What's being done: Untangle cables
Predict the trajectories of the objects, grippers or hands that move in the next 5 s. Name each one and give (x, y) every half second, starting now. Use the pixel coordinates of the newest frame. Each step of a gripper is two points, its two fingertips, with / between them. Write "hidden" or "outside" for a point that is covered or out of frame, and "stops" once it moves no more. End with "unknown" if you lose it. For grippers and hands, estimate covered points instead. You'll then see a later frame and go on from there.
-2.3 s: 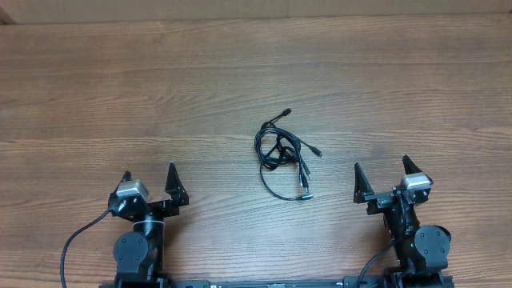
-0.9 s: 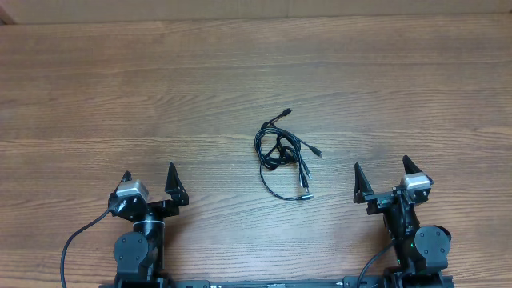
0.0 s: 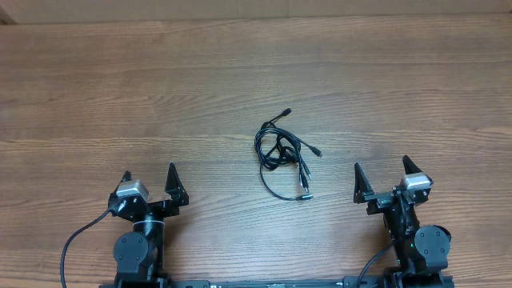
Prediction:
robot's left gripper: (131, 172)/(171, 164) (131, 172)/(171, 164) (131, 172)/(171, 164) (133, 171)/(173, 164) (135, 173)/(177, 168) (134, 172)/(177, 168) (131, 156)/(176, 153) (146, 143)/(190, 145) (211, 145)/(249, 161) (234, 138)/(267, 155) (244, 135)/(272, 150)

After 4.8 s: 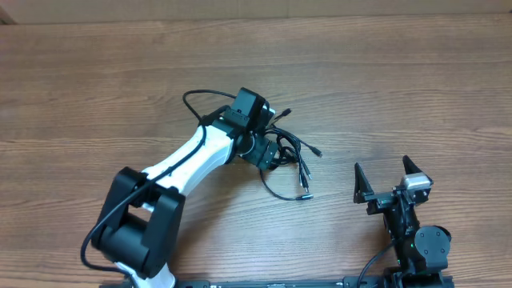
black cable with silver plugs: (280, 158) (277, 155) (275, 144) (271, 140) (277, 135) (285, 145) (306, 165) (328, 170) (337, 168) (343, 168) (340, 136)
black USB cable: (282, 149) (278, 150) (275, 144) (271, 142) (277, 138) (285, 149) (305, 168) (326, 174) (334, 172) (341, 172) (340, 142)
thin black cable: (281, 149) (278, 150) (277, 146) (272, 144) (278, 140) (286, 150) (306, 168) (328, 174) (336, 172) (342, 172) (340, 142)
robot's left gripper: (240, 139)/(270, 155) (259, 144)/(260, 144) (257, 125)/(258, 125) (248, 122)/(248, 122) (250, 110)/(250, 110) (261, 120)/(261, 120) (289, 141)/(290, 141) (317, 149)/(317, 150) (320, 144)/(320, 144) (326, 150)/(326, 150) (315, 111)/(315, 111)
robot's right gripper: (360, 164)/(403, 157) (360, 164)/(403, 157) (360, 164)/(403, 157) (360, 163)/(402, 157) (346, 180)/(376, 167) (341, 175)/(372, 162) (333, 186)/(360, 168) (331, 195)/(347, 177) (336, 190)/(343, 181) (343, 181)/(343, 181) (351, 179)/(351, 179)

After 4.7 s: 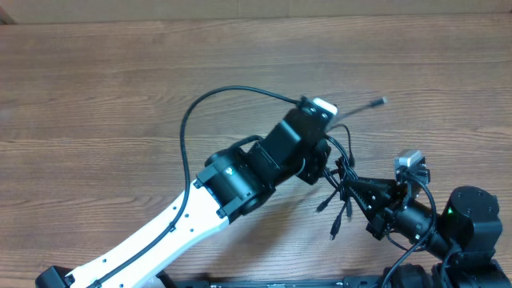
black cable with silver plugs: (341, 162) (339, 119) (326, 130) (344, 161) (364, 159) (371, 152) (359, 153) (349, 170) (333, 160) (339, 163) (365, 186)
black USB cable: (339, 166) (340, 125) (325, 137) (341, 168) (361, 164) (368, 157) (356, 157) (347, 174) (332, 164) (339, 167) (363, 190)
thin black cable: (340, 166) (340, 125) (325, 137) (341, 168) (361, 164) (368, 157) (356, 157) (347, 174) (332, 164) (339, 167) (363, 190)
robot's left gripper: (319, 140)/(319, 140) (314, 96)/(314, 96) (303, 109)/(303, 109) (332, 139)/(332, 140) (351, 137)/(351, 137) (345, 135)/(345, 135) (334, 124)/(335, 124) (331, 152)/(331, 152) (324, 148)/(324, 148) (327, 135)/(327, 135) (346, 185)/(347, 185)
robot's right gripper: (347, 180)/(347, 180) (351, 180)/(351, 180) (337, 185)/(367, 169) (340, 175)/(368, 163) (357, 166)/(384, 171) (373, 162)/(402, 178) (371, 162)/(400, 177) (374, 158)/(402, 174) (375, 157)/(404, 174) (358, 161)/(388, 166) (379, 157)/(416, 171)

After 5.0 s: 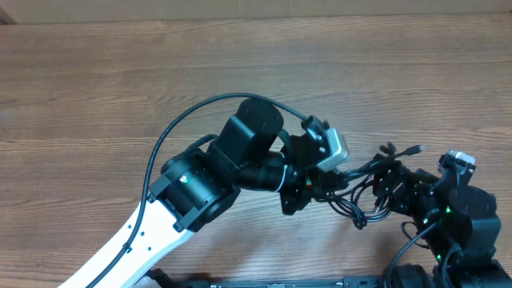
black cable with silver plugs: (365, 186) (332, 198) (333, 132) (346, 111) (350, 118) (351, 167) (343, 162) (347, 154) (350, 146) stops
black USB cable: (363, 190) (330, 202) (332, 136) (347, 115) (351, 123) (353, 162) (343, 162) (347, 154) (350, 146) stops
thin black cable: (363, 190) (330, 202) (332, 136) (347, 115) (351, 123) (353, 162) (343, 162) (347, 154) (350, 146) stops
robot's left gripper: (346, 185)/(347, 185) (336, 183)/(336, 183) (321, 119)/(321, 120) (328, 97)/(328, 97) (335, 101)/(335, 101) (285, 94)/(334, 106) (279, 109)/(313, 143) (307, 135)/(324, 184) (314, 135)/(331, 187) (335, 126)/(349, 182) (360, 159)/(360, 160)
robot's right gripper: (379, 157)/(416, 171) (386, 160)/(424, 178) (360, 160)/(393, 169) (345, 162)/(373, 161) (358, 160)/(358, 160) (368, 166)/(368, 166) (362, 164)/(362, 164) (356, 162)/(356, 162) (364, 138)/(364, 138) (369, 130)/(369, 130) (368, 131)/(368, 131)

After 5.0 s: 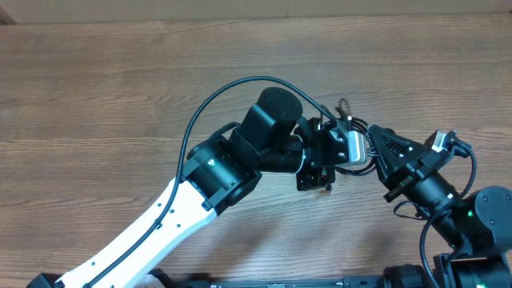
black cable with silver plugs: (351, 146) (342, 146) (342, 151) (357, 163) (367, 150) (359, 135) (326, 126) (296, 115) (255, 114) (226, 125) (227, 146)
black USB cable: (351, 146) (342, 146) (342, 151) (357, 163) (367, 150) (359, 135) (326, 126) (296, 115) (255, 114) (227, 125) (231, 149)
thin black cable: (351, 146) (342, 146) (342, 151) (357, 163) (367, 150) (359, 135) (326, 126) (296, 115) (255, 114) (222, 125) (212, 148)
robot's left gripper: (360, 159)/(360, 160) (348, 142)/(348, 142) (349, 146)/(349, 146) (364, 165)/(364, 165) (373, 181)/(373, 182) (340, 149)/(340, 149) (277, 136)/(277, 137) (244, 112)/(244, 112) (230, 101)/(231, 102) (207, 91)/(217, 99) (203, 89)/(222, 102)
robot's right gripper: (368, 131)/(368, 131) (372, 124)/(366, 148) (366, 132)/(384, 144) (371, 133)/(394, 146) (374, 119)/(402, 141) (369, 123)/(398, 148) (371, 124)/(400, 150) (373, 128)/(403, 155) (377, 130)/(407, 158) (371, 140)/(401, 166) (364, 143)/(395, 168)

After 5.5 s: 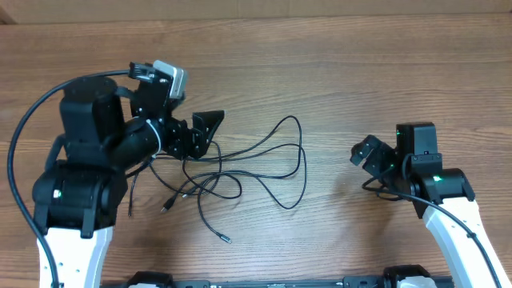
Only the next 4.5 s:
black cable with silver plugs: (227, 167) (227, 167) (227, 167) (227, 167) (227, 167) (225, 165) (228, 159) (243, 141) (283, 101) (342, 78)
robot's left gripper: (184, 98)/(222, 114) (178, 118)/(218, 124) (184, 122)/(221, 126) stops
robot's right gripper: (355, 150)/(386, 173) (330, 159)/(360, 171) (311, 143)/(338, 141) (288, 135)/(313, 133) (287, 131)/(301, 129) (285, 135)/(285, 135) (289, 130)/(289, 130) (306, 79)/(306, 79) (330, 25)/(330, 25) outside

